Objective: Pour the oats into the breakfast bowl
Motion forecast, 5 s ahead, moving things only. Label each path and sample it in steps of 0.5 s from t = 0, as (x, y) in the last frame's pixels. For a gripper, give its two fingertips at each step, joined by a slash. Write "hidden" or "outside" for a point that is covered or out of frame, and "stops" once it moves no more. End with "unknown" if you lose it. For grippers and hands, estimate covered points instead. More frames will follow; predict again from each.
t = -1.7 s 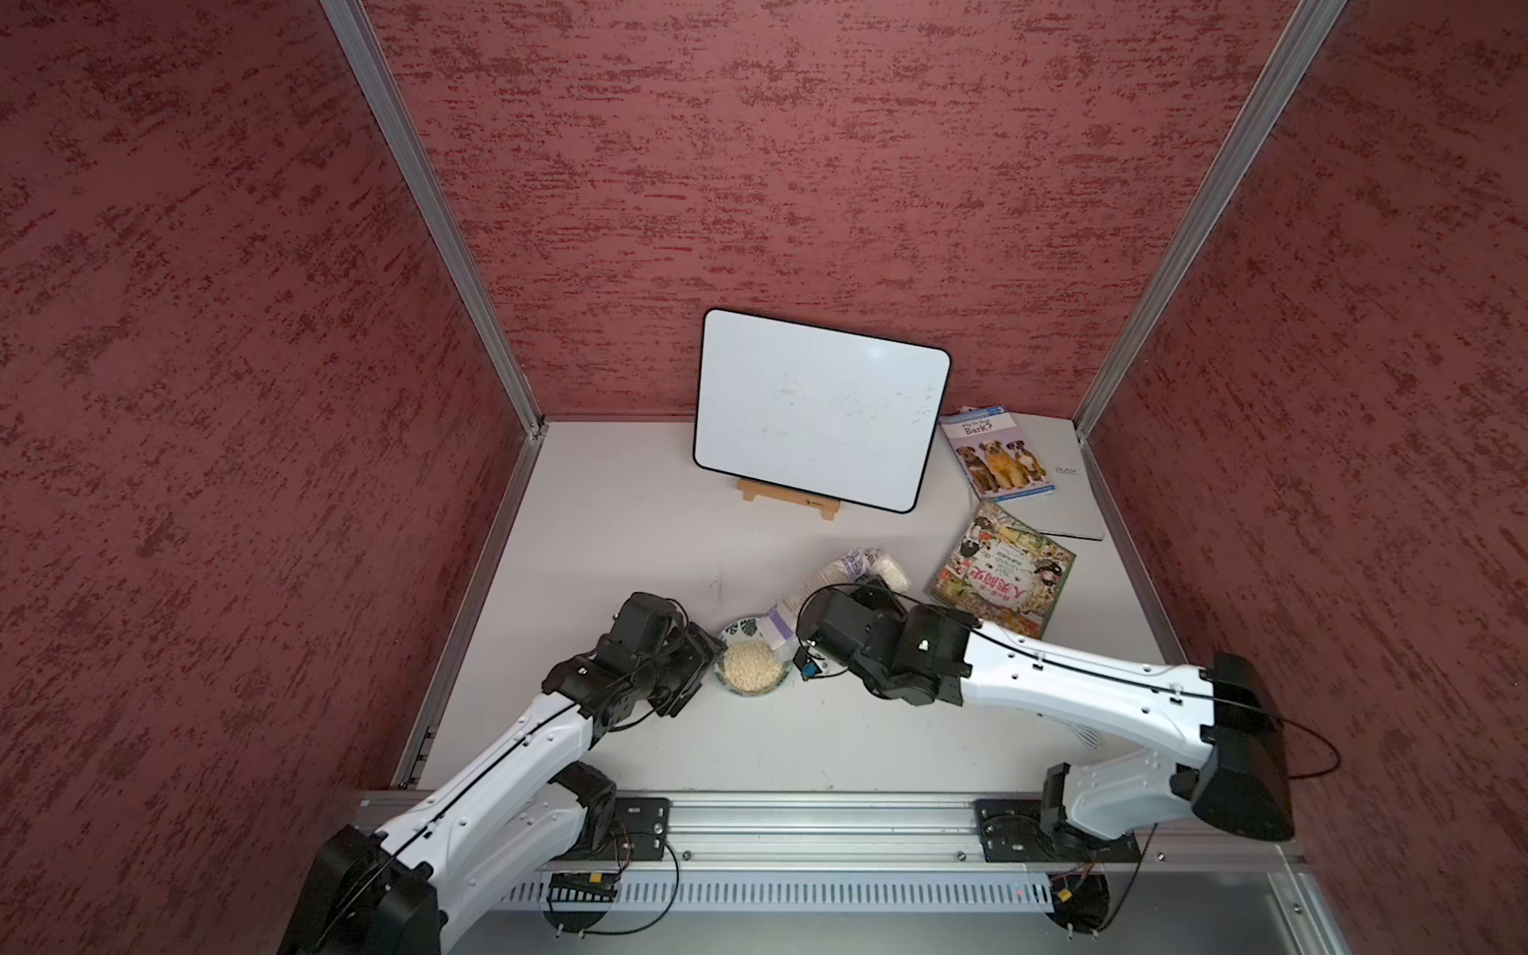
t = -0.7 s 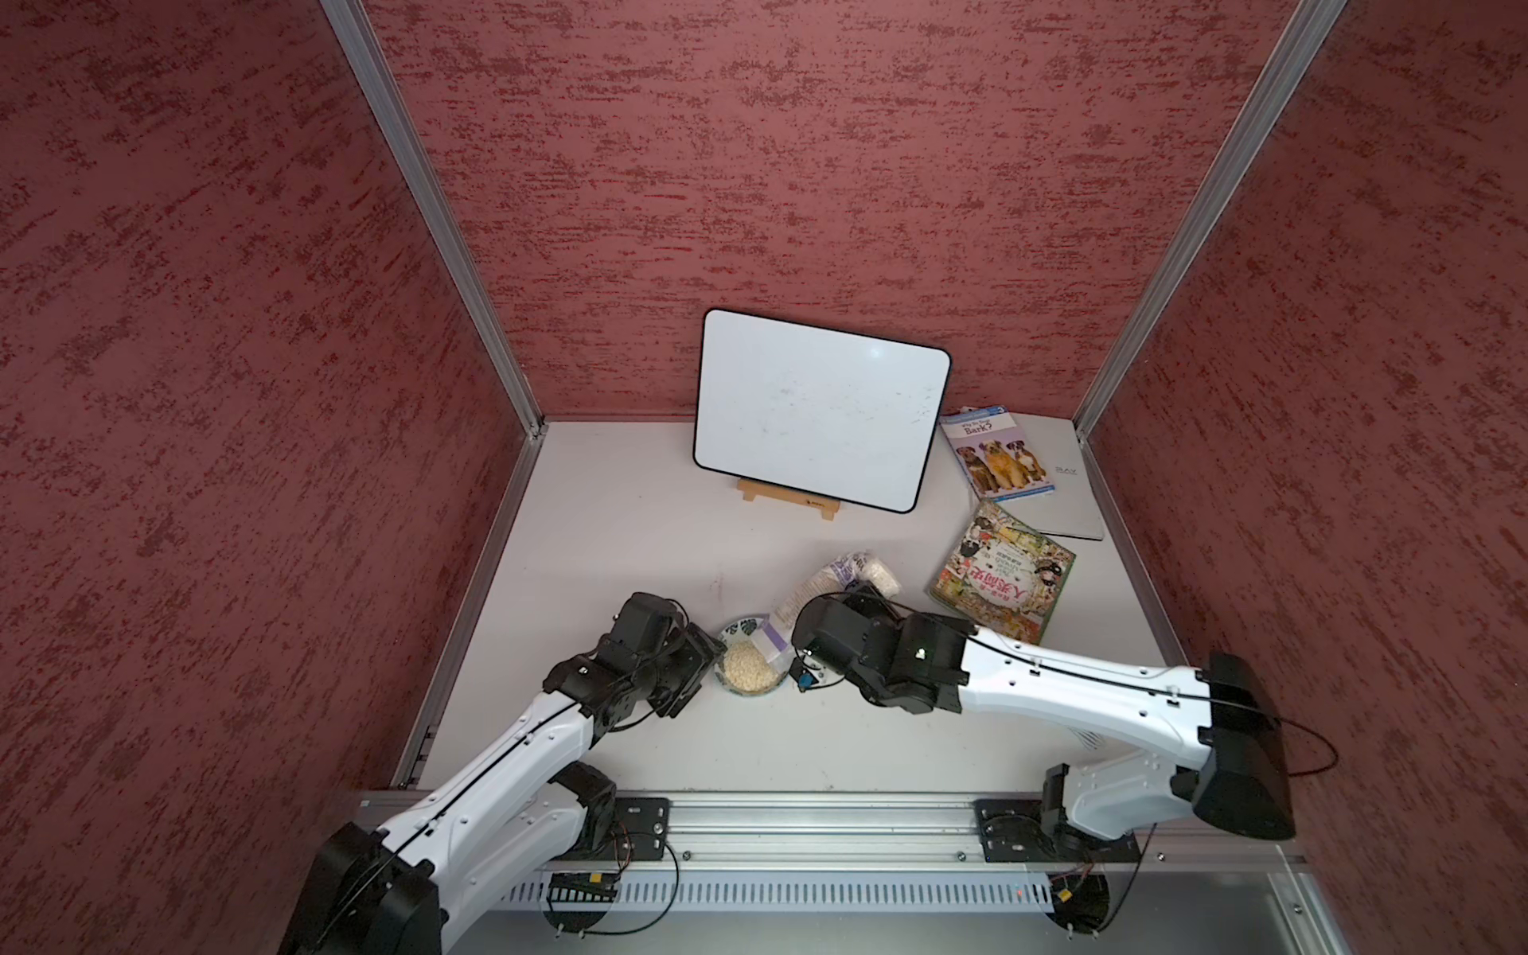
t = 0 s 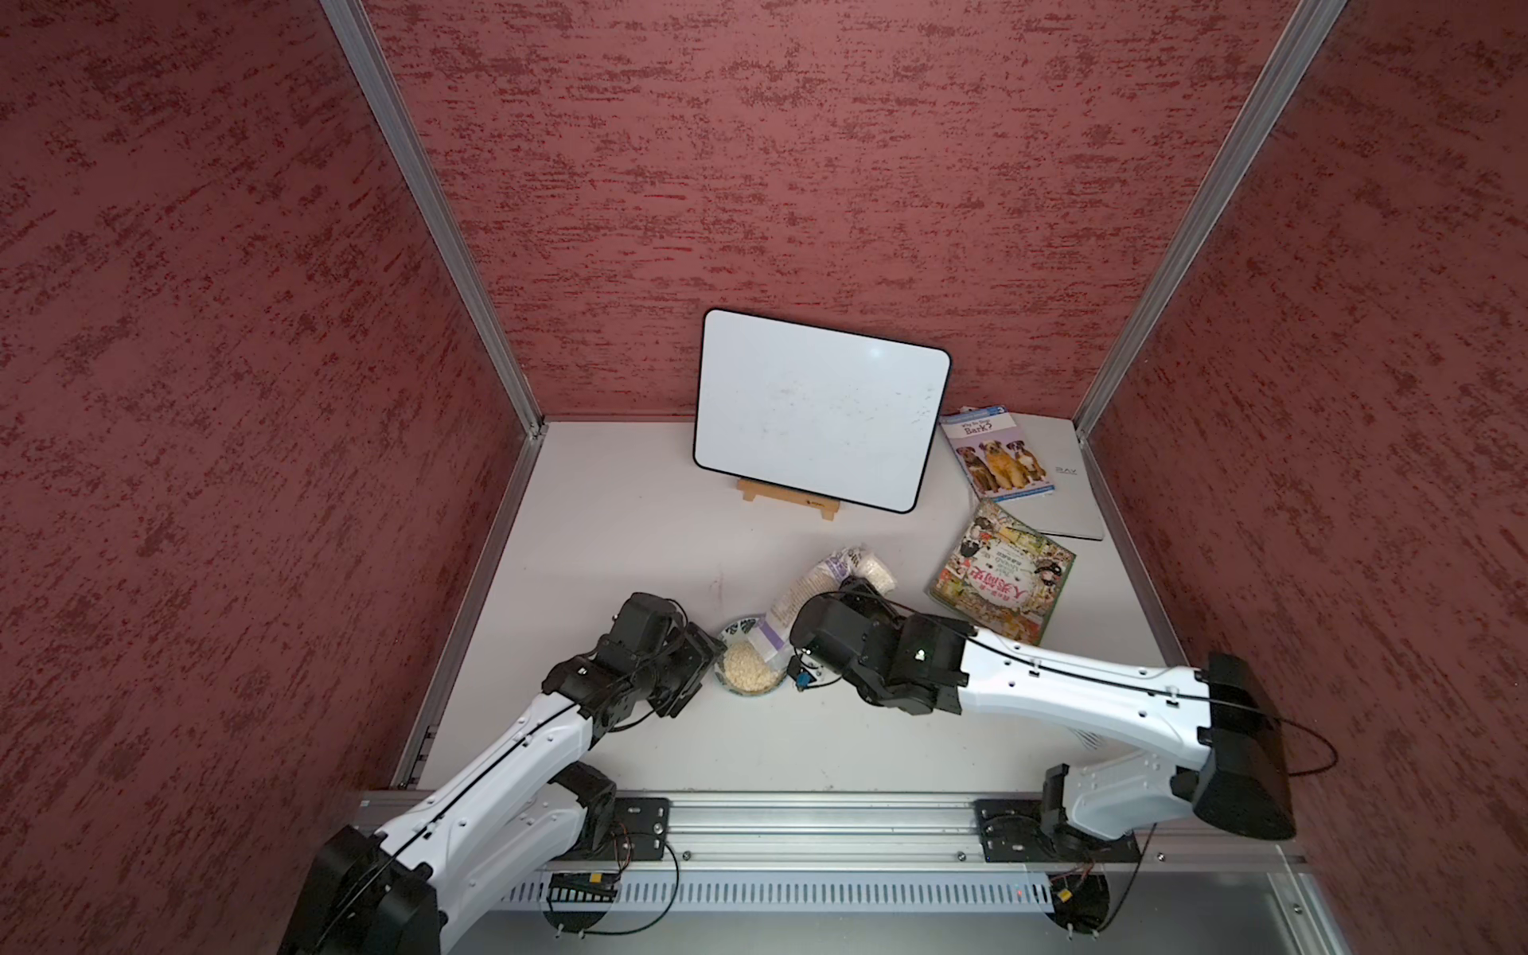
white and purple oats bag: (824, 597) (825, 599) (826, 601) (827, 604) (829, 607) (830, 611) (836, 621) (839, 629) (839, 617) (849, 584) (854, 561)
robot's left gripper: (701, 683)/(726, 648) (701, 681)/(725, 646) (701, 682)/(725, 647) (701, 683)/(725, 648) (701, 682)/(726, 647) (703, 674)/(728, 639) (704, 664)/(728, 629) (705, 645)/(728, 609) stops
robot's right gripper: (863, 595)/(849, 580) (865, 593)/(851, 578) (863, 598)/(850, 583) (867, 597)/(853, 581) (865, 599)/(852, 583) (867, 610)/(858, 592) (879, 634)/(876, 613) (884, 655)/(888, 634) (882, 661)/(893, 642) (868, 626)/(886, 616) (856, 604)/(874, 597)

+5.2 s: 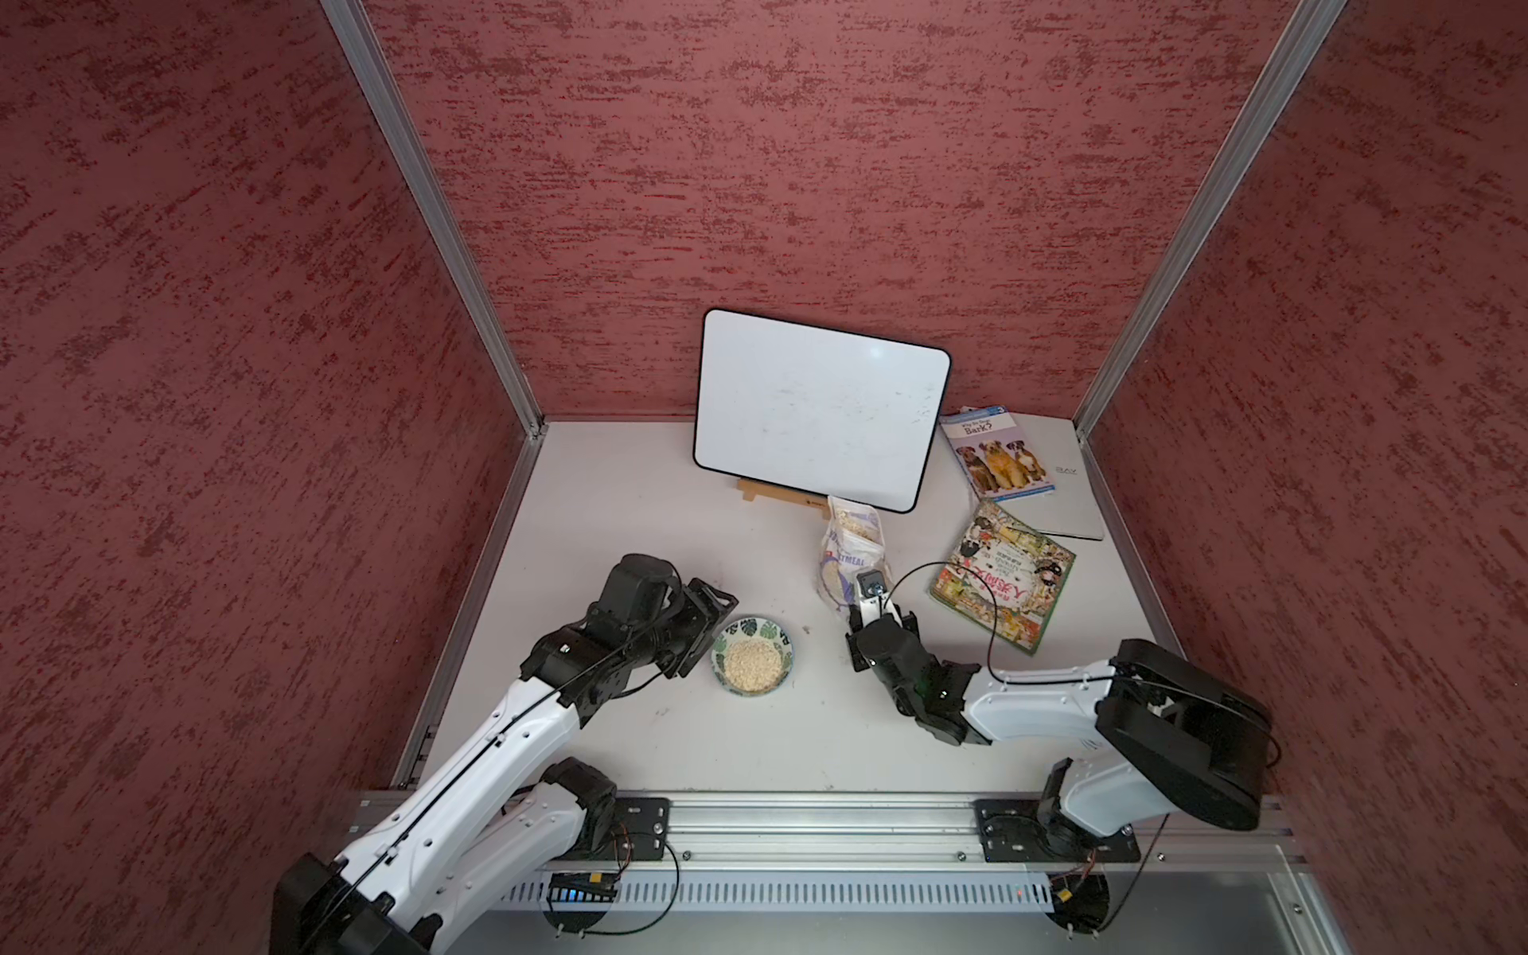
white and purple oats bag: (855, 554) (855, 562) (852, 575) (852, 583) (852, 583) (852, 583) (857, 587) (870, 606) (877, 617) stops
robot's left gripper: (713, 637)/(736, 601) (714, 637)/(738, 601) (715, 637)/(738, 602) (715, 629)/(743, 596) (715, 631)/(745, 601) (714, 632)/(745, 602) (713, 632)/(744, 602) (720, 624)/(753, 599) (736, 610)/(770, 592) (765, 607)/(798, 597) (813, 598)/(844, 596)
robot's right gripper: (853, 607)/(871, 601) (849, 614)/(878, 605) (858, 613)/(917, 593) (879, 559)/(939, 534) (881, 591)/(914, 566) (875, 580)/(892, 566) (883, 570)/(884, 569) (896, 602)/(915, 589) (872, 594)/(899, 577) (887, 586)/(896, 580) (895, 582)/(896, 581)

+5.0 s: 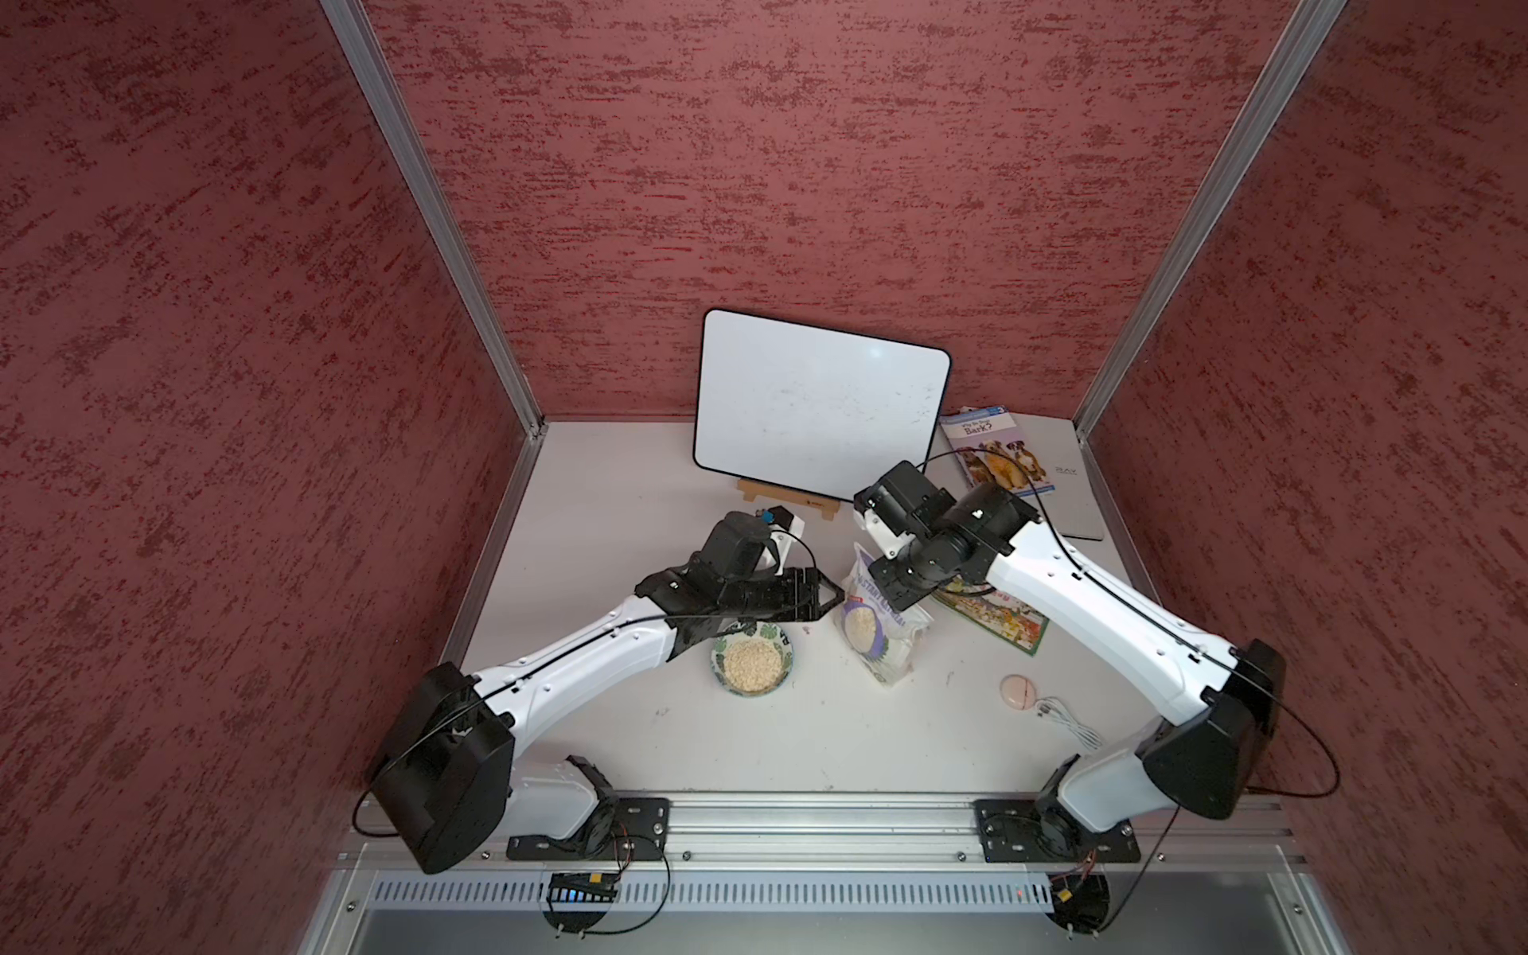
robot's right gripper: (895, 582)/(896, 581) (900, 597)/(923, 585) (910, 606)/(911, 605) (901, 605)/(919, 596) (900, 600)/(902, 599) (889, 592)/(903, 585) (888, 582)/(890, 581) (881, 574)/(889, 570) (882, 569)/(884, 568) (874, 562)/(875, 561) (864, 562)/(878, 555)

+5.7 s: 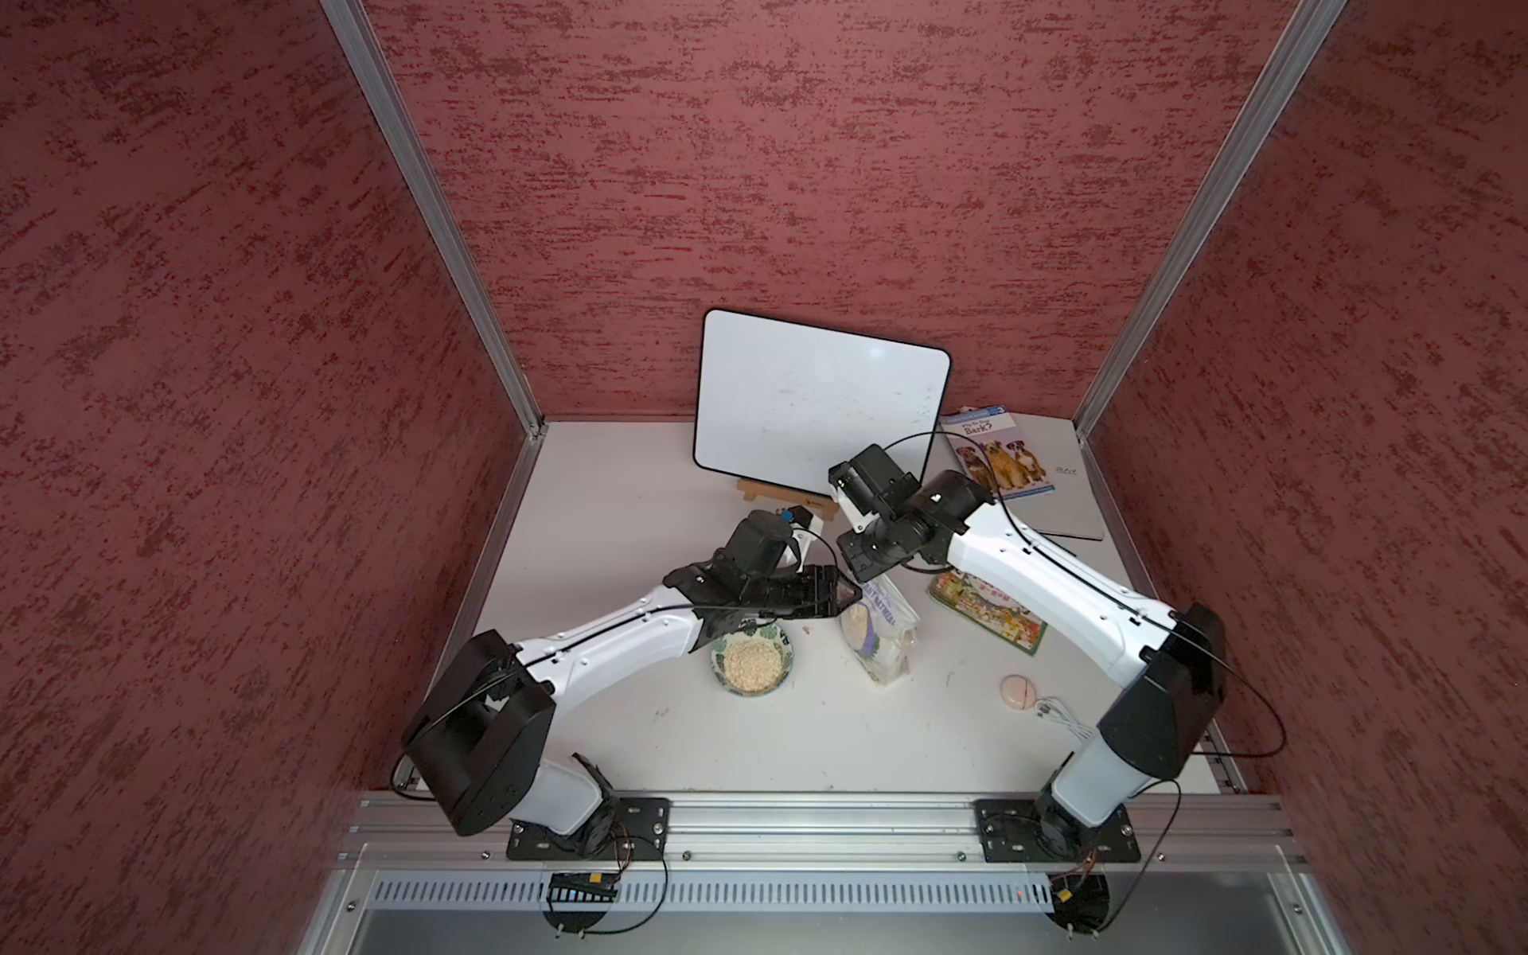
robot's left gripper: (832, 597)/(862, 594) (832, 597)/(861, 594) (831, 597)/(861, 595) (831, 597)/(861, 595) (831, 597)/(861, 595) (831, 597)/(861, 595) (828, 596)/(858, 594) (726, 540)/(789, 548) (588, 547)/(653, 533) (579, 552)/(638, 539) (581, 538)/(638, 528)
robot's right gripper: (863, 552)/(864, 551) (856, 546)/(857, 545) (850, 548)/(862, 541) (862, 553)/(873, 547) (869, 555)/(871, 555) (884, 570)/(886, 569) (871, 581)/(914, 564) (933, 568)/(997, 558) (969, 555)/(1037, 561) (984, 546)/(1046, 552) (971, 543)/(1028, 544)

